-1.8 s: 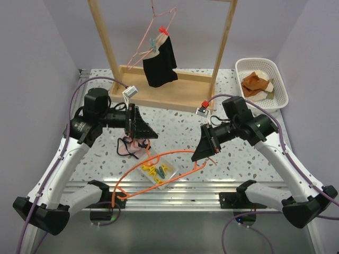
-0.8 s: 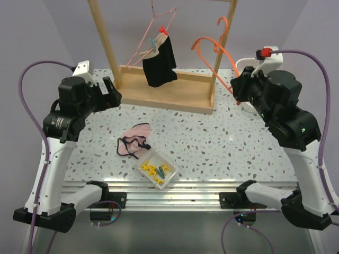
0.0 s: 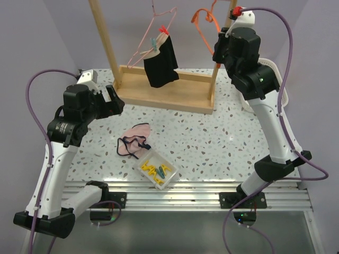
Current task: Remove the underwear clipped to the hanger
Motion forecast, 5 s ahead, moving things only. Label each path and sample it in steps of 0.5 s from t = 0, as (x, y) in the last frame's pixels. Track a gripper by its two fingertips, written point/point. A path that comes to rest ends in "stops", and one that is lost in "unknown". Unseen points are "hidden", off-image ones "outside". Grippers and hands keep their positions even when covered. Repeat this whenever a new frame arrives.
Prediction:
pink underwear with dark trim: (135, 141) (135, 141) (135, 141) (135, 141) (135, 141) (150, 135) (208, 119) (241, 83) (251, 81) (256, 91) (258, 94)
robot's left gripper: (103, 106)/(123, 103) (104, 107)/(124, 103) (102, 107)/(122, 102) (97, 109)/(117, 102) (89, 113)/(109, 104) (89, 113)/(109, 104) (97, 109)/(116, 101) (110, 105)/(128, 98) (114, 103)/(131, 96) (114, 104)/(131, 98) (113, 112)/(130, 106)
robot's right gripper: (217, 45)/(220, 45) (212, 52)/(224, 53) (205, 101)/(226, 98) (144, 147)/(159, 135) (133, 146)/(146, 135) (146, 142)/(146, 142) (214, 109)/(215, 109) (255, 69)/(255, 69) (258, 83)/(268, 93) (251, 87)/(266, 99) (178, 150)/(193, 143)

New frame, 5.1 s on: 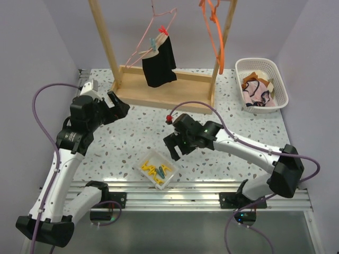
orange plastic hanger: (215, 32) (213, 32) (210, 33) (211, 33) (211, 33) (208, 33) stops
clear box of clothespins: (156, 169) (156, 169) (172, 155) (193, 157) (213, 160) (217, 160) stops
pink wire hanger: (153, 34) (154, 34) (153, 34) (153, 34) (153, 34) (153, 34) (154, 34) (154, 34) (153, 37) (152, 40) (152, 43)
black underwear with beige waistband: (159, 63) (162, 62) (158, 63) (158, 63) (158, 63) (160, 63) (161, 62) (161, 62) (160, 64) (158, 67) (160, 71)
red clothespin: (163, 31) (165, 30) (163, 31) (163, 31) (163, 31) (164, 30) (165, 30) (165, 30) (164, 32) (162, 35) (161, 38)
teal clothespin: (153, 44) (155, 44) (153, 44) (153, 44) (153, 44) (154, 44) (155, 44) (155, 44) (153, 47) (152, 51) (153, 53)
robot's left gripper: (111, 112)/(128, 106) (108, 114)/(126, 108) (108, 115)/(125, 109) (114, 115)/(132, 111) (120, 111)/(136, 105) (115, 106)/(126, 93) (116, 95)/(124, 84) (113, 103)/(120, 92) (118, 103)/(120, 98) (118, 114)/(119, 109) (115, 113)/(121, 97)
robot's right gripper: (173, 157)/(187, 147) (166, 164)/(174, 157) (183, 155)/(184, 155) (215, 159)/(217, 159) (219, 159)/(235, 164) (210, 150)/(229, 153) (201, 144)/(219, 146) (196, 144)/(214, 145) (193, 140)/(211, 141) (192, 139)/(210, 140) (193, 135)/(212, 133)

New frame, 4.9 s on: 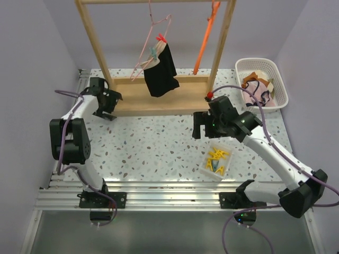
orange plastic hanger: (207, 34) (205, 34) (209, 34) (211, 34) (205, 34) (203, 35) (207, 34) (213, 34) (215, 33) (214, 32) (211, 31)
pink wire hanger: (152, 43) (152, 42) (152, 44) (153, 43) (153, 44) (153, 44) (155, 44) (159, 44) (161, 42) (160, 41) (158, 40)
black underwear with beige waistband: (160, 71) (157, 68) (160, 71) (159, 68) (157, 68) (157, 68) (159, 68) (165, 67) (164, 67) (159, 66) (159, 63)
red clothespin: (161, 39) (158, 35) (158, 38) (157, 36) (155, 38) (155, 37) (154, 37) (158, 37) (156, 37) (151, 39) (148, 39)
teal clothespin: (154, 53) (152, 51) (155, 53) (155, 52) (155, 53) hidden hidden hidden hidden hidden (160, 52)
robot's left gripper: (115, 117)/(121, 101) (116, 107)/(125, 92) (109, 96)/(122, 87) (106, 99)/(121, 91) (101, 100)/(117, 92) (99, 100)/(115, 92) (98, 103)/(114, 95) (99, 104)/(115, 95) stops
robot's right gripper: (193, 136)/(212, 134) (192, 123)/(209, 119) (198, 68)/(221, 69) (188, 63)/(210, 65) (146, 104)/(165, 98) (137, 80)/(160, 78) (152, 68)/(169, 69) (154, 68)/(172, 67) (159, 67)/(177, 66) (162, 69)/(174, 67) (168, 74)/(173, 72)

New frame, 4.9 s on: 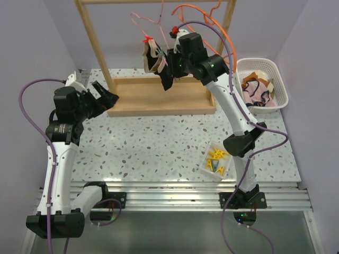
pink wire hanger: (158, 40) (158, 40) (160, 30) (160, 40) (159, 68) (158, 91) (158, 95) (152, 101) (150, 102) stops
black underwear with beige waistband: (159, 62) (158, 65) (154, 56) (155, 67) (160, 97) (164, 121) (163, 123) (159, 127) (158, 126) (157, 128) (156, 129)
red clothespin: (148, 39) (148, 39) (149, 26) (150, 38) (151, 72) (152, 99) (151, 102) (145, 108) stops
teal clothespin: (160, 52) (163, 52) (165, 41) (167, 52) (168, 84) (169, 110) (169, 114) (163, 118) (163, 120) stops
robot's left gripper: (102, 105)/(117, 97) (102, 105)/(117, 96) (103, 105)/(118, 96) (103, 103)/(118, 94) (112, 97)/(126, 90) (133, 107)/(140, 98) (140, 116)/(144, 103) (145, 120)/(149, 106) (146, 118)/(148, 112) (146, 119)/(147, 110) (145, 112)/(146, 109)
robot's right gripper: (168, 72)/(172, 71) (172, 75)/(174, 75) (172, 68)/(173, 68) (175, 67)/(175, 67) (181, 90)/(182, 90) (183, 128)/(183, 128) (182, 130)/(182, 130) (177, 135)/(177, 135) (176, 137)/(176, 137) stops

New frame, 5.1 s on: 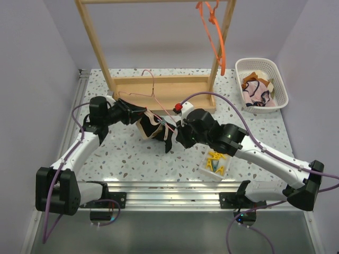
pink wire hanger: (151, 105) (157, 99) (153, 99) (150, 104) (148, 105) (148, 103) (153, 99) (155, 71) (168, 31) (170, 33) (177, 39)
red clothespin: (144, 110) (143, 110) (141, 121) (136, 116) hidden hidden hidden hidden hidden hidden (135, 116)
teal clothespin: (163, 122) (169, 116) (162, 116) (159, 119) (155, 120) (159, 118) (157, 120) (152, 124) (150, 125) (149, 122) (144, 122)
robot's left gripper: (145, 112)/(146, 109) (145, 113)/(145, 110) (139, 125)/(145, 112) (146, 124)/(153, 110) (153, 125)/(160, 111) (157, 118)/(158, 116) (157, 117)/(157, 117) (150, 123)/(150, 123) (148, 125)/(148, 125) (148, 123)/(148, 122) (145, 121)/(146, 121)
robot's right gripper: (177, 139)/(177, 138) (180, 135)/(180, 135) (175, 134)/(175, 134) (172, 136)/(172, 136) (169, 137)/(169, 137) (170, 134)/(170, 134) (175, 132)/(175, 132) (171, 109)/(171, 109) (177, 74)/(177, 74) (179, 73)/(181, 73) (173, 106)/(191, 101)

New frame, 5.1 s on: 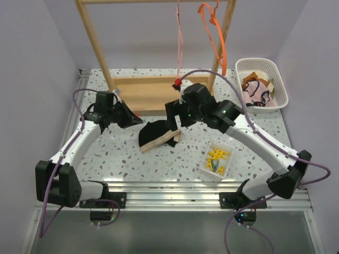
orange plastic hanger: (215, 33) (211, 34) (208, 34) (207, 35) (207, 35) (209, 35) (208, 35) (204, 35) stops
clear box of clothespins: (217, 160) (217, 160) (217, 160) (217, 160) (217, 160) (217, 160) (217, 160) (217, 160) (217, 160) (214, 160) (209, 158)
black underwear with beige waistband: (159, 135) (166, 136) (172, 137) (214, 104) (249, 78) (255, 78) (254, 74) (256, 79) stops
teal clothespin: (142, 122) (138, 125) (134, 127) (151, 130) (173, 132) (191, 134) (202, 130) (201, 133) (202, 135) (208, 153) (210, 162)
robot's left gripper: (140, 121)/(141, 121) (131, 126)/(131, 126) (131, 129)/(131, 128) (145, 129)/(146, 129) (175, 130)/(176, 130) (189, 132)/(189, 132) (199, 127)/(199, 127) (200, 132)/(200, 132) (201, 134)/(201, 134) (210, 153)/(210, 153) (204, 147)/(217, 157)
robot's right gripper: (168, 124)/(184, 117) (155, 136)/(169, 128) (169, 133)/(170, 133) (237, 106)/(238, 106) (259, 68)/(260, 69) (252, 81)/(253, 81) (254, 72)/(255, 73) (256, 77)/(271, 85) (263, 68)/(280, 80) (238, 107)/(258, 116) (237, 120)/(256, 127)

